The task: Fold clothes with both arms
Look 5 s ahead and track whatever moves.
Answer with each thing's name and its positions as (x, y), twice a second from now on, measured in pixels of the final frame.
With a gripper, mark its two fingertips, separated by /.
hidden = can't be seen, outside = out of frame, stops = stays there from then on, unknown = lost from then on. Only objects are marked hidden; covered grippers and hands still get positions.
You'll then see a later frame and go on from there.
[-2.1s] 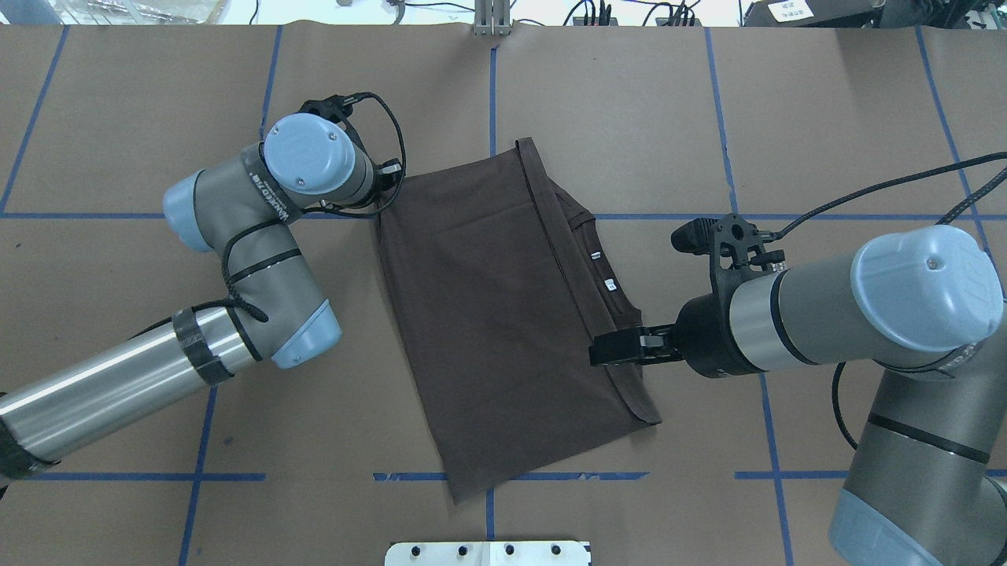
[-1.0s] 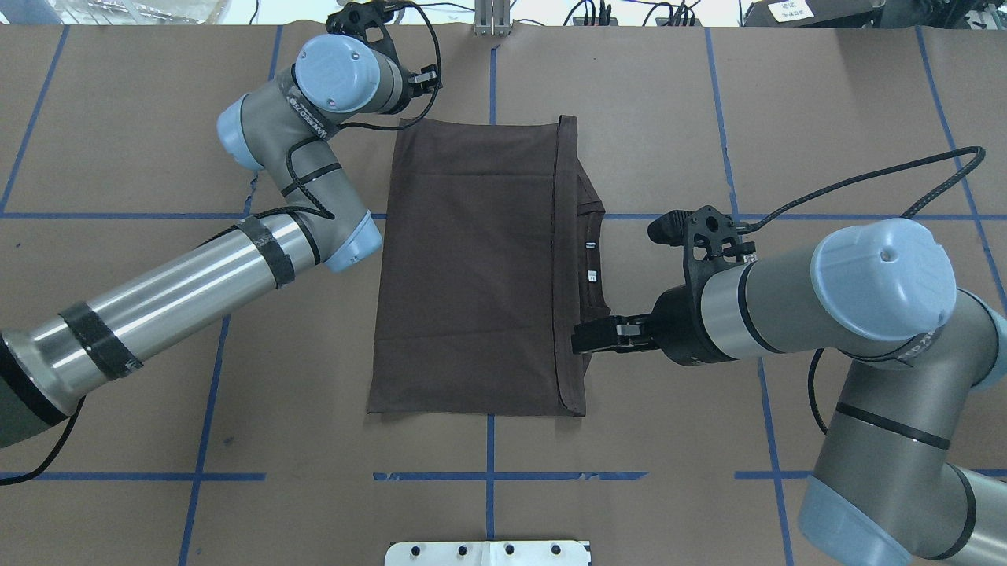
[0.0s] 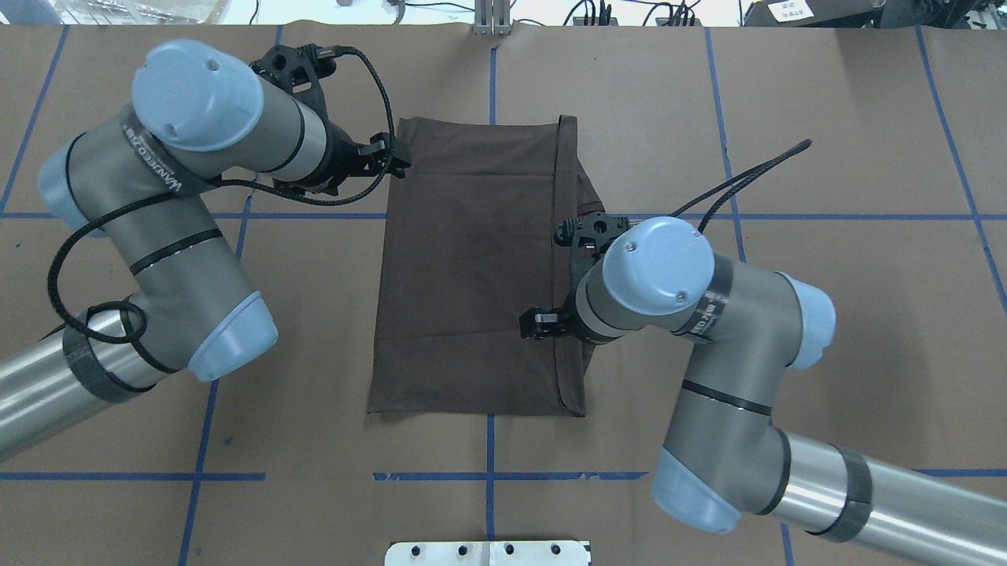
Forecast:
robot's left gripper: (338, 185)/(399, 170) (334, 207)/(396, 192) stops
robot's right gripper: (540, 334)/(602, 330) (528, 365)/(588, 357) (546, 385)/(605, 377) (552, 390)/(611, 382) (563, 381)/(621, 372) (590, 375)/(649, 363) (604, 375)/(664, 361) (553, 360)/(613, 346) (554, 368)/(612, 353) (564, 372)/(622, 358) (569, 376)/(626, 362)

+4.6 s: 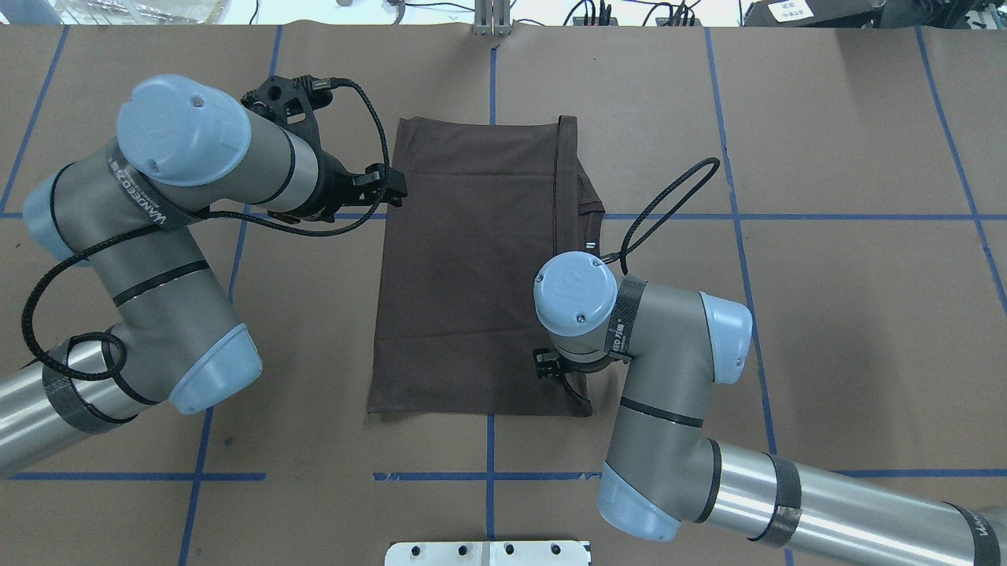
robot's right gripper: (565, 373)/(622, 359) (570, 376)/(628, 363) (582, 372)/(640, 359) (615, 371)/(674, 359) (610, 355)/(670, 340) (560, 360)/(617, 345) (557, 378)/(614, 363) (568, 371)/(625, 356) (583, 365)/(640, 350) (612, 362)/(670, 348) (617, 356)/(676, 341)

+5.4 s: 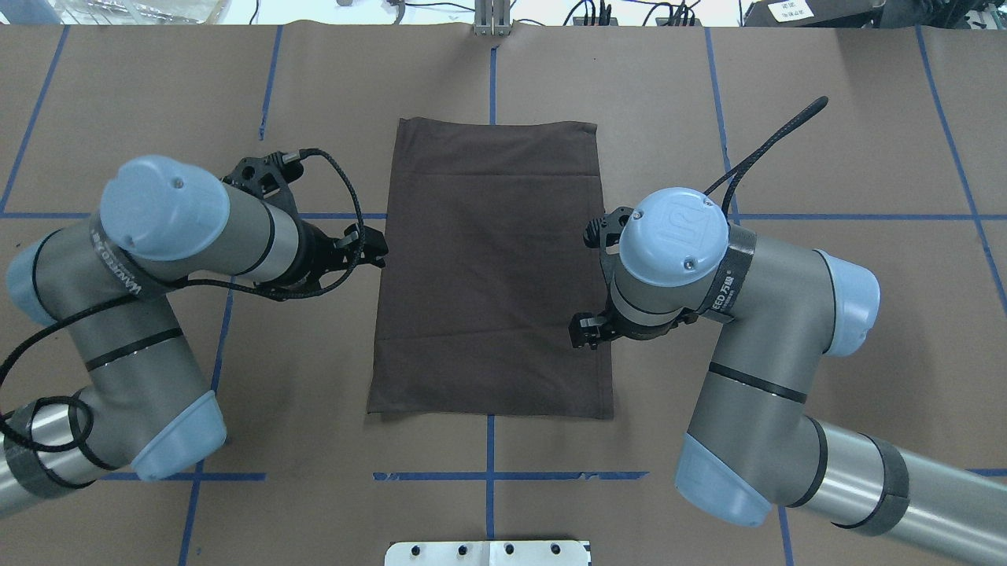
robot's left gripper: (323, 288)/(381, 264) (344, 383)/(398, 352) (355, 421)/(408, 391) (357, 411)/(405, 383) (363, 406)/(408, 380) (365, 406)/(407, 382) (375, 401)/(402, 386) (388, 396)/(391, 394) (394, 394)/(395, 393) (399, 393)/(401, 392) (401, 390)/(403, 389)
robot's right gripper: (594, 343)/(657, 329) (563, 334)/(628, 324) (560, 333)/(625, 326) (560, 333)/(625, 326) (561, 331)/(626, 325) (564, 327)/(629, 321) (567, 321)/(632, 315) (567, 319)/(633, 314) (559, 325)/(626, 329) (536, 355)/(596, 381) (546, 360)/(595, 397)

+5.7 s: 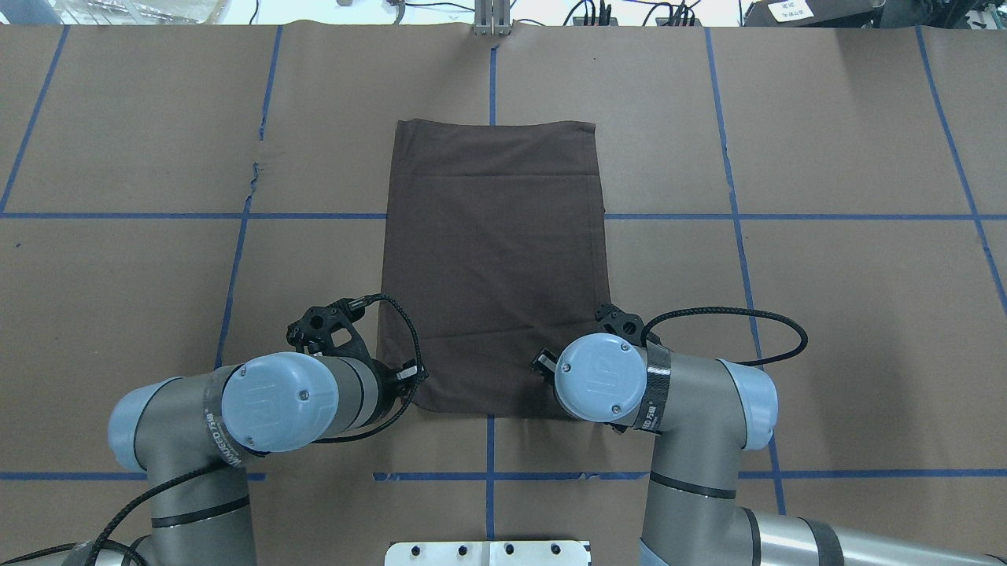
robot's right gripper: (554, 376)/(602, 413) (557, 383)/(605, 419) (556, 389)/(604, 425) (557, 394)/(599, 425) (559, 397)/(588, 419) (570, 404)/(579, 411) (559, 394)/(591, 419) (555, 392)/(604, 428) (556, 393)/(604, 428) (560, 396)/(598, 424) (563, 396)/(591, 417)

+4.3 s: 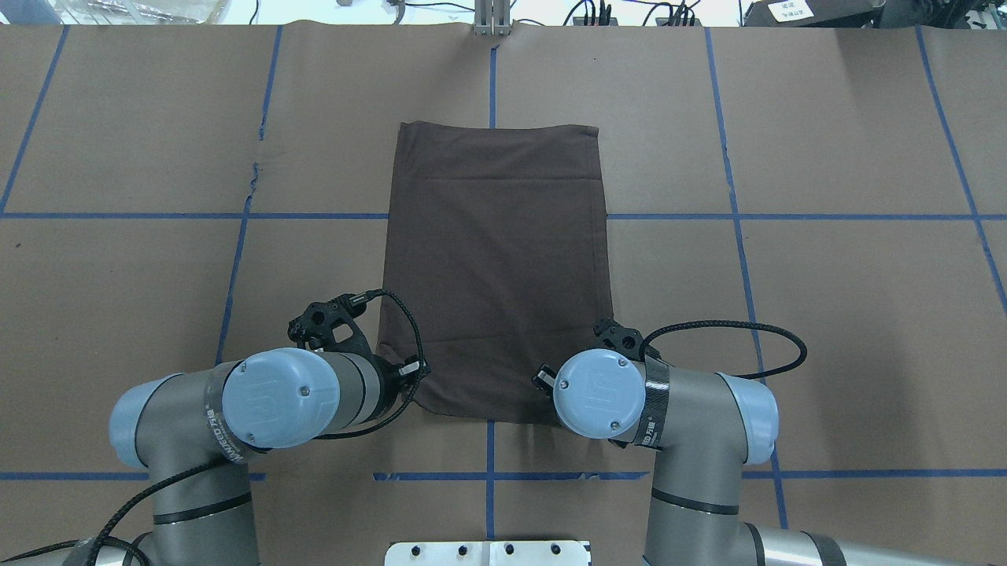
dark brown T-shirt: (497, 274) (498, 274) (499, 275) (503, 277) (502, 279) (496, 297) (485, 329) (480, 326) (481, 303) (481, 282) (477, 273)
robot's left gripper: (403, 382)/(405, 381) (403, 382)/(405, 381) (403, 382)/(405, 381) (403, 382)/(405, 381) (405, 382)/(407, 381) (406, 407)/(408, 406) (403, 468)/(405, 467) (390, 382)/(392, 381) (382, 283)/(384, 282) (382, 269)/(384, 268) (374, 190)/(381, 186)
robot's right gripper: (559, 396)/(599, 425) (559, 394)/(595, 421) (564, 397)/(588, 415) (573, 404)/(576, 406) (569, 400)/(572, 402) (568, 400)/(570, 402) (572, 428)/(575, 430) (555, 367)/(558, 369) (547, 259)/(549, 261) (537, 234)/(539, 236) (525, 198)/(528, 201)

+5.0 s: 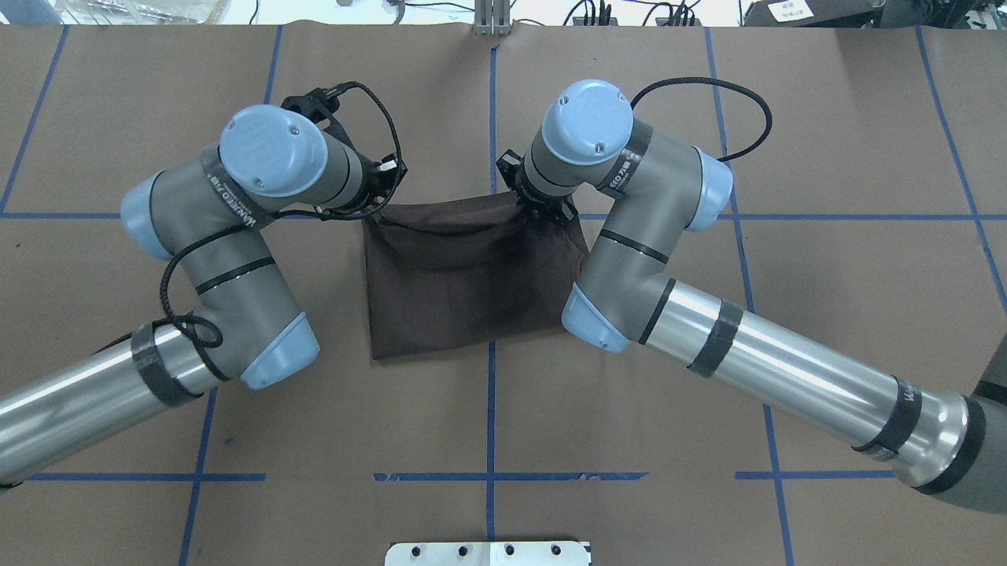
robot's left gripper: (375, 194)/(381, 190) (329, 140)/(371, 120) (297, 152)/(352, 132) (140, 124)/(202, 120) outside outside outside outside outside stops
robot's right gripper: (525, 201)/(528, 203) (539, 121)/(574, 150) (621, 90)/(670, 118) (808, 100)/(860, 111) (972, 174)/outside outside outside outside outside outside outside

